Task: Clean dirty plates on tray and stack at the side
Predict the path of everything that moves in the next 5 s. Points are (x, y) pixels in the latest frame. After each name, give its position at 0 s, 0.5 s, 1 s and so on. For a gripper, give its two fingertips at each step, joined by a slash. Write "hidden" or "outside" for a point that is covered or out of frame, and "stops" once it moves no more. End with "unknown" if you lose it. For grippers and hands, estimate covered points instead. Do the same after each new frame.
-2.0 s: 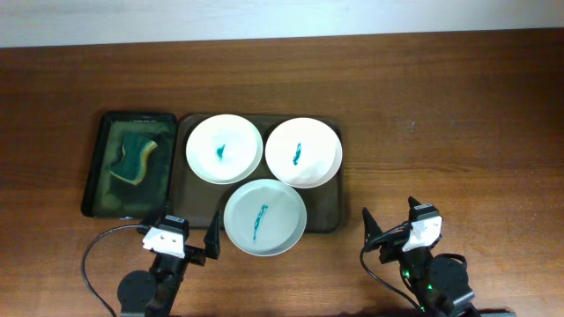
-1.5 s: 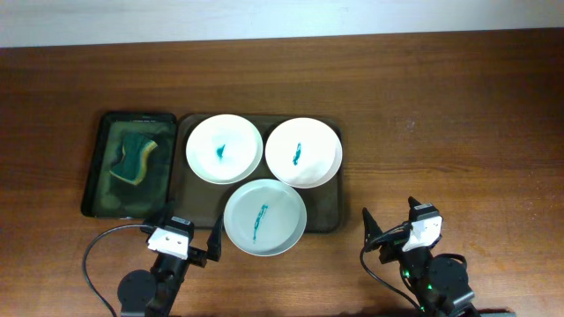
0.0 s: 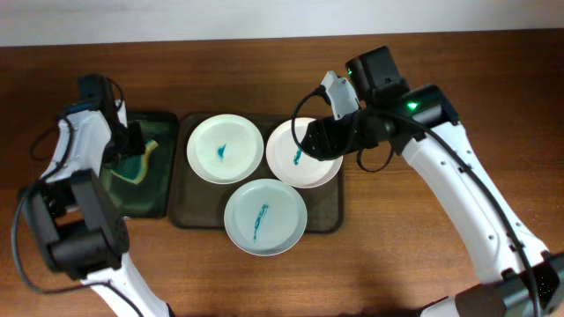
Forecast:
white plate: (224, 149) (224, 149) (224, 149) (228, 149) (234, 153) (241, 153) (242, 159) (242, 165) (241, 164) (251, 160) (292, 128)
pale pink plate: (303, 152) (303, 152) (303, 152) (305, 152) (310, 159) (317, 160) (321, 160) (324, 159) stops
pale blue plate: (265, 217) (265, 217) (265, 217) (265, 217) (267, 222) (269, 224) (274, 227) (279, 232) stops
green and yellow sponge: (134, 159) (143, 157) (175, 135) (186, 131) (198, 136) (236, 160) (232, 156) (245, 164) (213, 164) (164, 171) (144, 172)
robot's left gripper: (115, 153)/(136, 148) (139, 151)/(139, 151) (174, 130)/(174, 130) (188, 126)/(188, 126) (188, 126)/(188, 126) (240, 155)/(240, 155) (236, 142)/(236, 142) (226, 163)/(226, 163) (242, 155)/(242, 155) (140, 154)/(140, 154) (119, 145)/(160, 126)
robot's right gripper: (303, 146)/(329, 138) (275, 155)/(286, 152) (259, 134)/(269, 131) (255, 146)/(262, 143) (262, 152)/(265, 151) (277, 148)/(277, 148) (278, 158)/(278, 158) (276, 160)/(277, 160) (273, 161)/(274, 161) (293, 135)/(293, 135) (297, 103)/(298, 103)

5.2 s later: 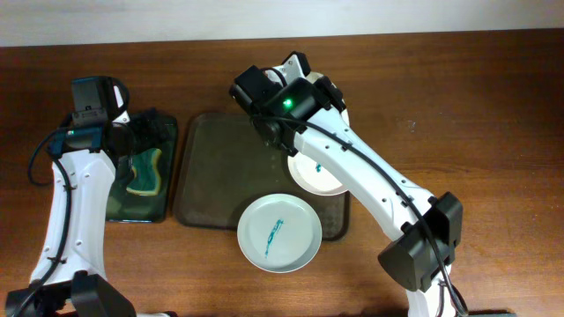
white plate: (316, 107) (334, 111) (324, 129) (438, 106) (432, 161) stops
pale pink plate: (327, 159) (327, 159) (327, 159) (327, 159) (327, 159) (327, 159) (334, 155) (347, 148) (355, 144) stops
pale blue plate: (279, 232) (279, 232) (279, 232) (279, 232) (279, 232) (279, 232) (291, 230) (315, 226) (328, 224) stops
large brown tray: (264, 175) (264, 175) (264, 175) (264, 175) (264, 175) (264, 175) (273, 174) (290, 172) (300, 172) stops
robot's left gripper: (120, 145)/(161, 126) (120, 145)/(161, 126) (120, 145)/(161, 126) (120, 145)/(161, 126) (120, 145)/(162, 126) (121, 144)/(162, 126) (121, 144)/(162, 126) (121, 144)/(162, 126) (122, 145)/(162, 125) (163, 155)/(167, 154) (173, 179)/(177, 178)
robot's right gripper: (337, 94)/(338, 94) (358, 99)/(359, 99) (352, 103)/(353, 103) (486, 138)/(486, 138) (383, 166)/(395, 168) (348, 207)/(361, 208) (351, 214)/(351, 214) (388, 191)/(388, 191) (362, 182)/(405, 180) (341, 200)/(379, 196) (339, 202)/(376, 200)

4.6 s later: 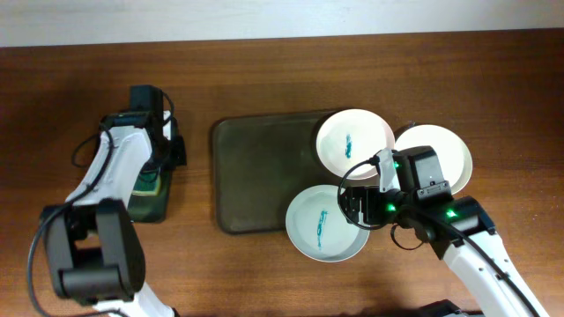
pale pink plate: (355, 144) (355, 144) (355, 144) (355, 144) (355, 144) (355, 144) (355, 144) (355, 144) (355, 144) (349, 146) (340, 147)
green and yellow sponge: (145, 172) (143, 172) (142, 172) (153, 172) (173, 171) (178, 171) (178, 171) (177, 172) (176, 173) (217, 147) (282, 114)
small black tray of soapy water: (129, 168) (127, 168) (125, 168) (138, 168) (159, 168) (164, 167) stops
robot's left gripper: (168, 163)/(168, 163) (172, 182)/(181, 181) (155, 161)/(169, 161) (171, 171)/(171, 171) (200, 172)/(200, 172) (199, 161)/(216, 161) (157, 115)/(188, 113) (154, 163)/(175, 158) (180, 171)/(180, 171) (188, 113)/(188, 113) (295, 121)/(295, 121)
robot's right gripper: (340, 201)/(378, 198) (339, 202)/(376, 200) (339, 203)/(376, 200) (339, 205)/(377, 202) (339, 205)/(377, 202) (344, 186)/(379, 183) (366, 163)/(394, 168) (383, 143)/(407, 146) (383, 144)/(408, 148) (384, 132)/(402, 132) (368, 149)/(369, 149)

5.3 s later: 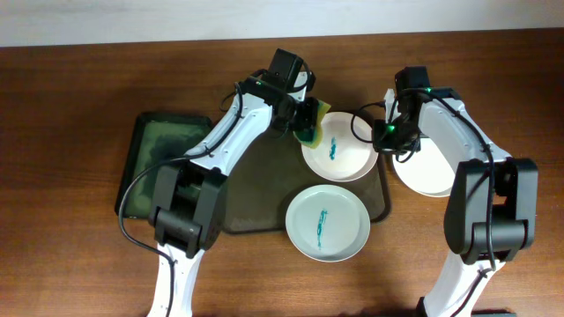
pale pink plate: (340, 147) (317, 146) (311, 149) (310, 151) (311, 150) (308, 153) (307, 153) (307, 153) (307, 154) (313, 156) (330, 163)
pale blue plate: (328, 224) (328, 224) (328, 224) (328, 224) (328, 224) (329, 225) (329, 225) (329, 225) (329, 227) (332, 234) (335, 241)
green and yellow sponge: (311, 123) (299, 145) (300, 151) (305, 152) (312, 152) (300, 157) (255, 128) (184, 138) (178, 166) stops
robot's left gripper: (314, 123)/(314, 123) (305, 148)/(305, 148) (303, 133)/(303, 133) (307, 149)/(307, 149) (303, 144)/(303, 144) (310, 156)/(310, 156) (268, 122)/(268, 122) (179, 139)/(179, 139) (174, 164)/(183, 163) (134, 139)/(182, 130) (134, 141)/(182, 133)
robot's right gripper: (376, 149)/(380, 150) (367, 152)/(374, 153) (341, 151)/(344, 151) (343, 151)/(343, 151) (345, 153)/(345, 153) (344, 153)/(344, 153) (342, 154)/(342, 154) (343, 155)/(343, 155) (343, 155)/(343, 155) (351, 152)/(352, 152) (367, 148)/(367, 148)

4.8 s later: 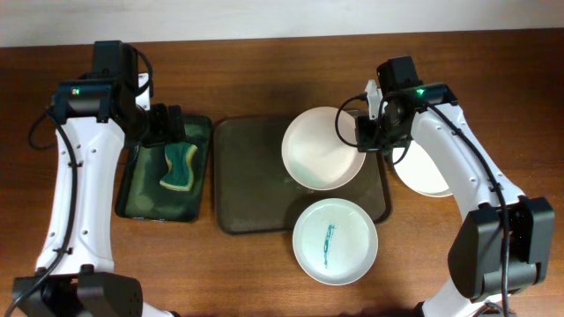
pale pink plate: (323, 148) (340, 187) (373, 210) (377, 213) (371, 209) (356, 201) (348, 196) (364, 177) (442, 140) (434, 158) (434, 158)
robot's right gripper: (362, 144)/(362, 144) (381, 181)/(382, 181) (415, 207)/(415, 207) (418, 216)/(418, 216) (413, 200)/(413, 200) (382, 190)/(382, 190) (376, 185)/(376, 185) (390, 181)/(391, 181) (481, 172)/(481, 172) (412, 179)/(428, 187) (368, 217)/(381, 217)

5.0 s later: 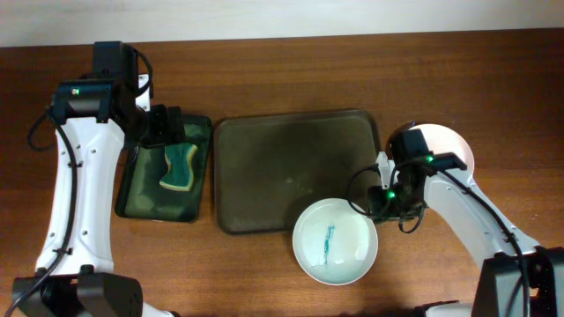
pale blue plate: (335, 241) (338, 234) (316, 184) (309, 174) (311, 176) (313, 176) (313, 177) (313, 177) (314, 178) (310, 182) (313, 188)
green and yellow sponge: (179, 166) (179, 166) (179, 166) (179, 166) (179, 166) (179, 167) (178, 165) (177, 160) (175, 156) (289, 135) (310, 172)
robot's left gripper: (134, 142)/(182, 133) (134, 142)/(182, 133) (134, 142)/(182, 133) (134, 141)/(182, 133) (137, 141)/(184, 132) (151, 157)/(184, 151) (179, 177)/(179, 177) (182, 178)/(182, 178) (174, 154)/(175, 154) (288, 134)/(288, 134) (318, 179)/(318, 179)
robot's right gripper: (368, 215)/(382, 214) (368, 221)/(373, 221) (361, 163)/(361, 163) (342, 164)/(360, 162) (346, 186)/(351, 187) (349, 176)/(349, 176) (350, 177)/(350, 177) (351, 178)/(351, 178) (351, 179)/(351, 179) (346, 182)/(346, 182) (349, 184)/(349, 184)

